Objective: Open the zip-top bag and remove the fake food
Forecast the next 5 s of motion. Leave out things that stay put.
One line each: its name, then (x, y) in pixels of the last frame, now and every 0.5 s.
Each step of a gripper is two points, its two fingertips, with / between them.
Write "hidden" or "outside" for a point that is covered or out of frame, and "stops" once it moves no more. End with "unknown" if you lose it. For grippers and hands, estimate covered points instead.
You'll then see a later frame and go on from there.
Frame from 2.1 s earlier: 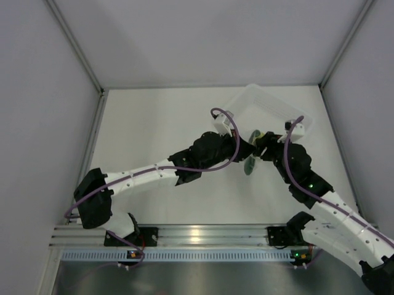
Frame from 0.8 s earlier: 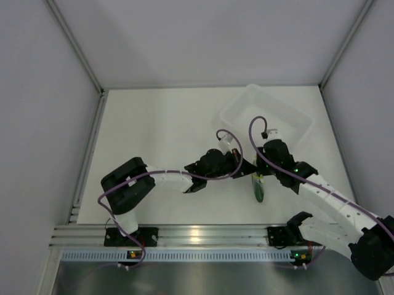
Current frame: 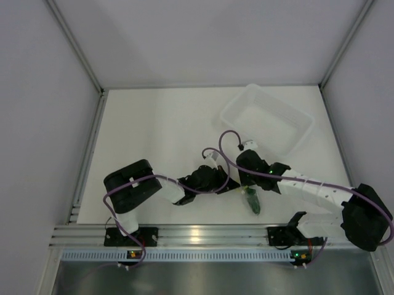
clear zip-top bag with yellow seal: (251, 199) (253, 200) (253, 198) (253, 197) (253, 196) (253, 197) (253, 198) (247, 194) (242, 193) stops
green fake cucumber: (252, 200) (254, 201) (253, 199) (253, 197) (253, 196) (254, 198) (253, 198) (248, 195) (242, 194) (243, 193) (239, 186)
robot's left gripper: (239, 185)/(239, 185) (243, 182)/(243, 182) (241, 179)/(241, 179) (236, 178)/(236, 178) (238, 180)/(238, 180) (239, 185)/(239, 185) (239, 184)/(239, 184) (231, 175)/(231, 175) (226, 173)/(226, 173) stops
robot's right gripper: (242, 178)/(249, 176) (246, 181)/(252, 179) (247, 180)/(253, 179) (244, 182)/(252, 180) (245, 182)/(253, 179) (245, 185)/(254, 182) (243, 183)/(251, 180) (234, 179)/(242, 175) (228, 180)/(235, 175) (230, 180)/(236, 175) (226, 181)/(232, 174)

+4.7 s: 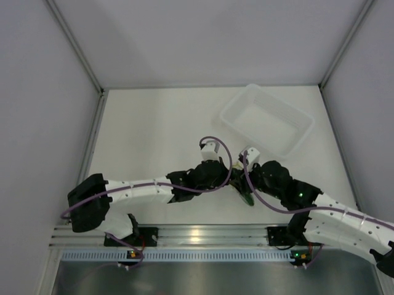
clear zip-top bag with yellow seal: (242, 191) (239, 192) (244, 192) (214, 172) (197, 166) (185, 161) (170, 161) (161, 153) (162, 151) stops
green fake cucumber: (243, 192) (236, 180) (235, 159) (252, 120) (270, 121) (266, 126) (266, 127) (258, 124) (250, 122) stops
robot's left gripper: (231, 173)/(231, 173) (229, 172)/(229, 172) (230, 175)/(230, 175) (199, 162)/(199, 162) (183, 152)/(183, 152) (172, 148)/(172, 148) (156, 146)/(156, 146) (153, 136)/(153, 136) (161, 135)/(168, 136) (151, 126)/(172, 125) (117, 144)/(141, 136)
robot's right gripper: (230, 181)/(236, 174) (226, 173)/(232, 167) (227, 149)/(235, 145) (250, 105)/(260, 105) (267, 106)/(276, 106) (261, 115)/(269, 114) (259, 117)/(273, 115) (270, 127)/(287, 129) (271, 135)/(294, 136) (272, 143)/(295, 143) (285, 147)/(311, 147)

